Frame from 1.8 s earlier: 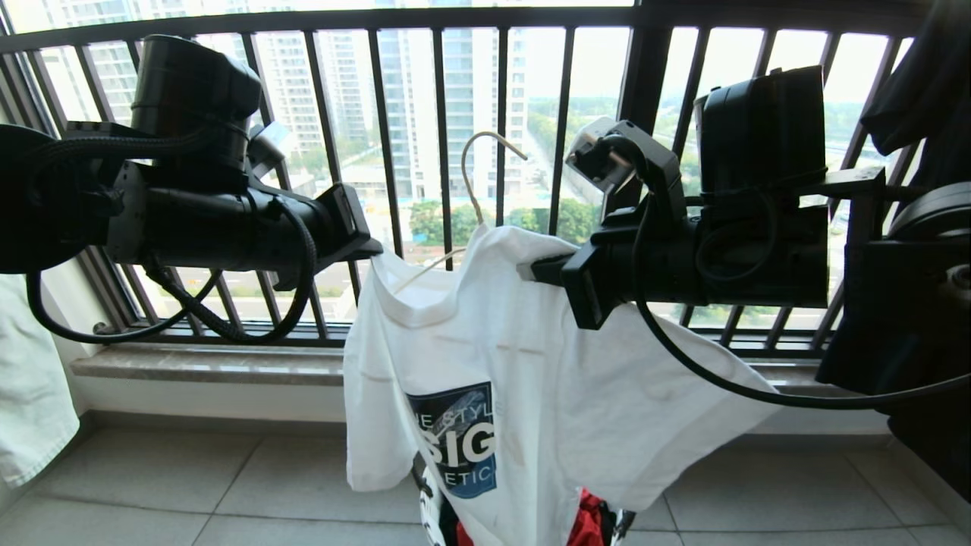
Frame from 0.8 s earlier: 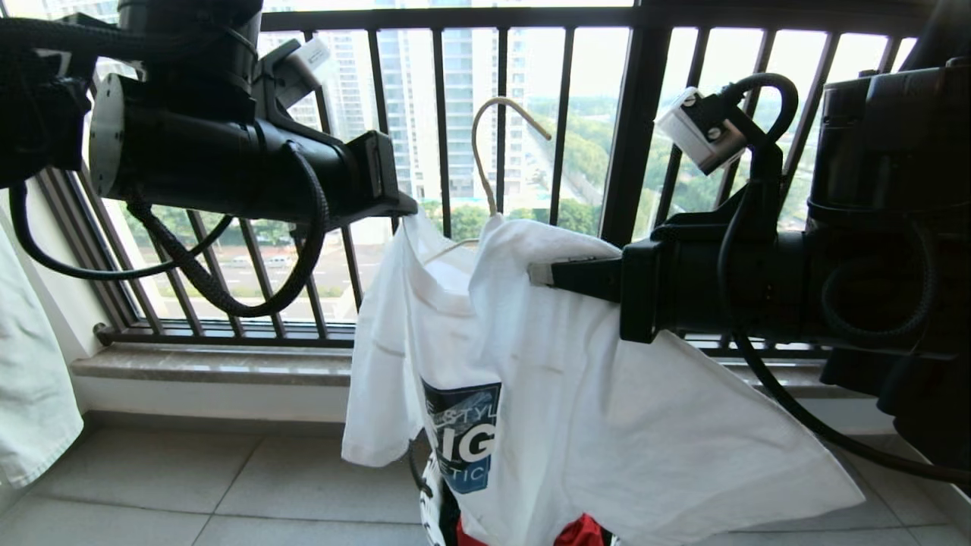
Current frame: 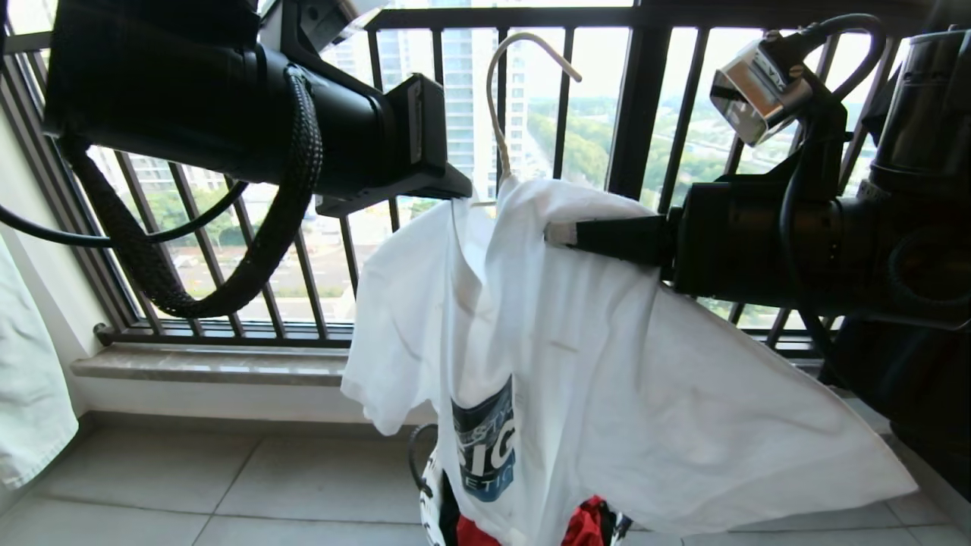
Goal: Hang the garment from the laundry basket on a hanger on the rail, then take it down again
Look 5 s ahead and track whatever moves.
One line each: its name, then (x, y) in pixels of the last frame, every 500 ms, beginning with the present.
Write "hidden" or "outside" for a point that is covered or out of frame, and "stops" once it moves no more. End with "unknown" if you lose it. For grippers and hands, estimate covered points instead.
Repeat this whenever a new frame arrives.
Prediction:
robot's left gripper: (451, 178) (480, 144) (485, 147) (474, 175) (455, 186) (346, 130) (294, 148) (330, 178) (345, 197) (354, 231) (380, 250)
robot's right gripper: (588, 241) (600, 219) (583, 226) (588, 222) (589, 222) (591, 221) (590, 224) (590, 223) (589, 227) (591, 247) (590, 248)

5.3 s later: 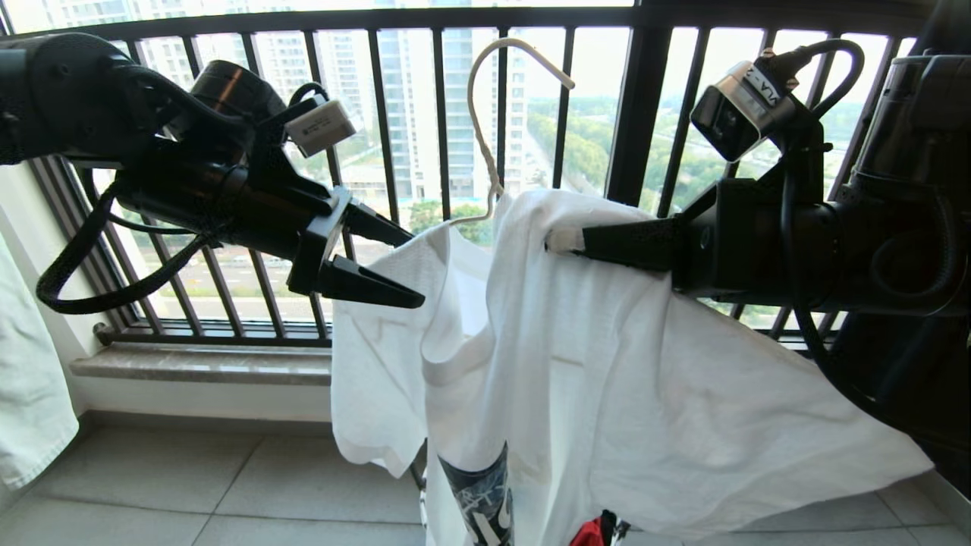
white printed T-shirt: (587, 381) (587, 381) (586, 382) (576, 384) (572, 384) (564, 390) (552, 391) (493, 370) (485, 364) (457, 353) (400, 339)
thin beige hanger: (542, 273) (542, 273) (542, 275) (540, 294) (537, 296) (537, 306) (534, 306) (500, 261) (482, 256) (456, 238) (400, 218)
robot's left gripper: (401, 259) (422, 268) (428, 273) (429, 275) (428, 272) (426, 270) (426, 268) (406, 256) (388, 254) (361, 244) (299, 223)
robot's right gripper: (590, 248) (589, 249) (586, 250) (582, 253) (578, 255) (574, 262) (572, 259) (576, 224) (580, 218) (607, 180) (638, 161)

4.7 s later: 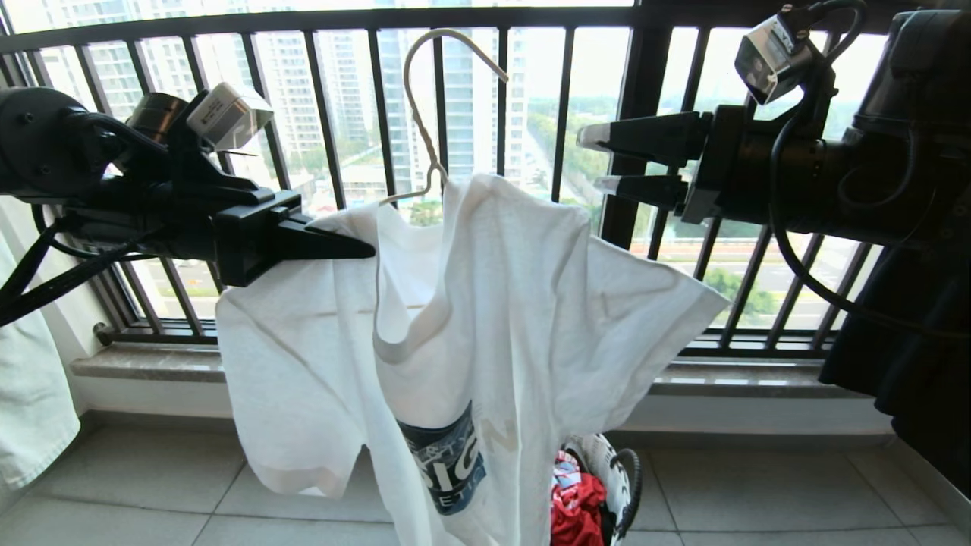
white printed T-shirt: (448, 349) (376, 335) (285, 334) (239, 334) (200, 334) (188, 329) (196, 318) (208, 306) (226, 301) (261, 316) (296, 331)
thin beige hanger: (448, 232) (376, 211) (295, 196) (233, 194) (175, 193) (148, 178) (144, 162) (151, 150) (168, 152) (199, 189) (230, 226)
robot's left gripper: (345, 240) (268, 216) (186, 205) (106, 209) (30, 209) outside outside outside outside outside outside
robot's right gripper: (621, 170) (644, 172) (696, 204) (783, 245) (867, 288) (912, 292) (913, 288) (917, 290) (945, 297) (965, 301) outside

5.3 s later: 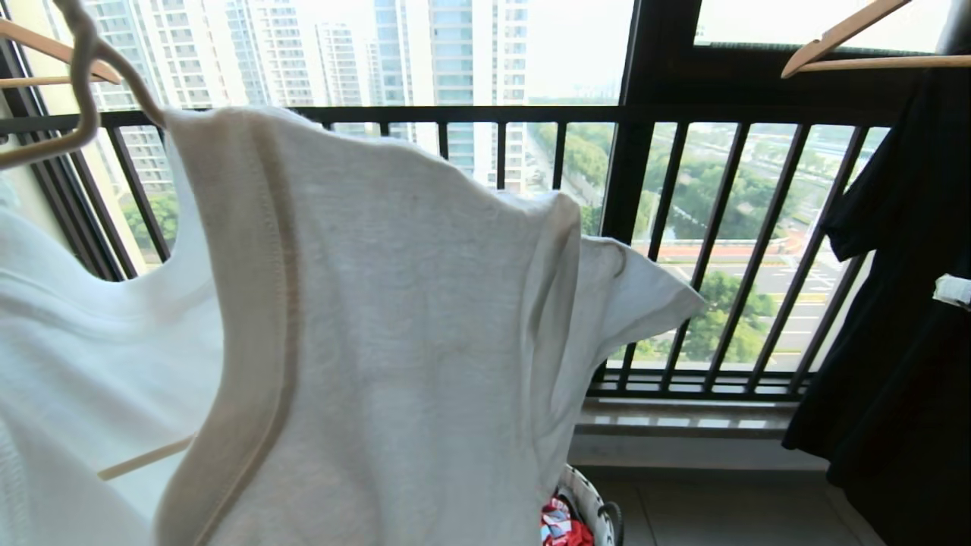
white printed T-shirt: (319, 341) (331, 344) (345, 353) (351, 367) (354, 381) (357, 395) (346, 398) (299, 400) (256, 402) (241, 402) (232, 386)
thin beige hanger: (250, 250) (250, 263) (256, 271) (260, 273) (263, 273) (266, 273) (260, 274) (228, 274) (197, 273) (170, 264) (150, 227)
robot's right gripper: outside outside outside (964, 326) (965, 327) (968, 324) outside outside outside (952, 252) (869, 231)

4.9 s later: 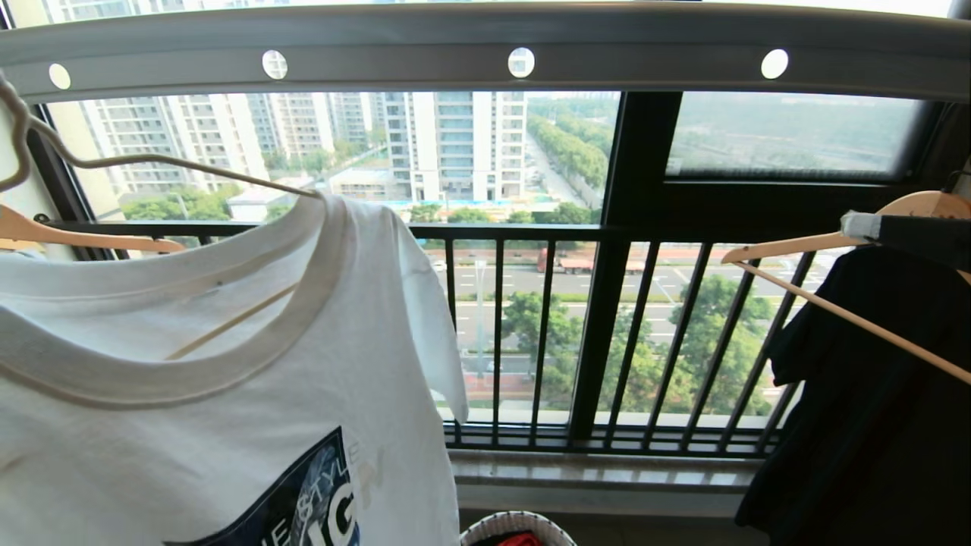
white printed T-shirt: (235, 387) (210, 383) (185, 379) (160, 377) (153, 377) (155, 378) (156, 379) (161, 387) (149, 387) (153, 390) (167, 390)
thin beige hanger: (152, 228) (137, 220) (121, 212) (93, 207) (85, 210) (88, 217) (91, 224) (106, 243) (99, 245) (96, 250) (118, 244)
robot's left gripper: outside outside outside outside outside outside outside (15, 280) (17, 282) (10, 301) outside
robot's right gripper: (883, 238) (796, 246) (777, 255) (768, 260) (763, 264) (758, 267) (755, 261) (757, 260) (765, 248) (772, 244) (778, 240)

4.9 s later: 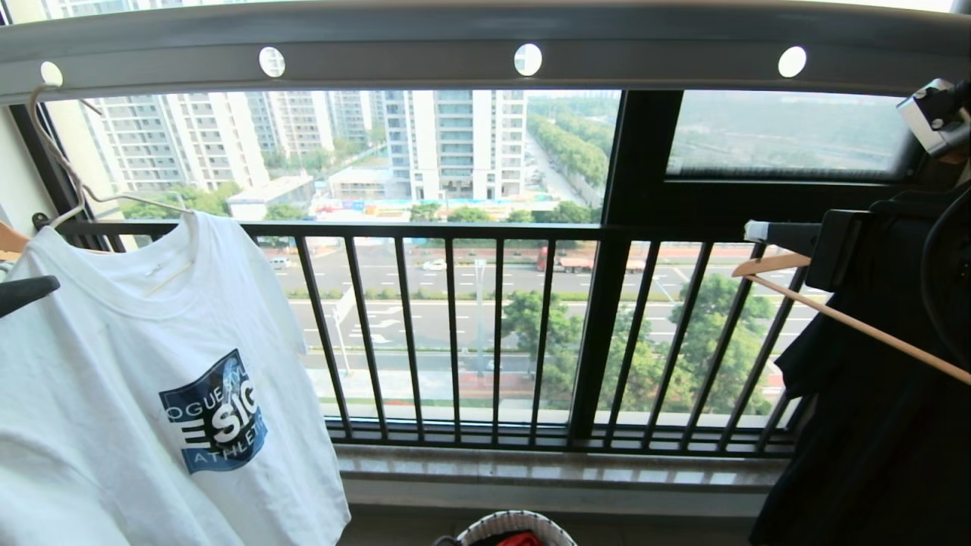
thin beige hanger: (114, 246) (128, 238) (134, 233) (130, 233) (108, 246) (103, 248) (115, 240) (125, 234) (131, 232) (118, 237) (106, 243)
robot's left gripper: (6, 300) outside outside outside outside (71, 328) (161, 314) (344, 358) (400, 367) (379, 355) (353, 362)
robot's right gripper: (776, 241) (782, 237) (781, 240) (768, 249) (760, 254) (754, 262) (785, 251) (884, 218) outside outside outside

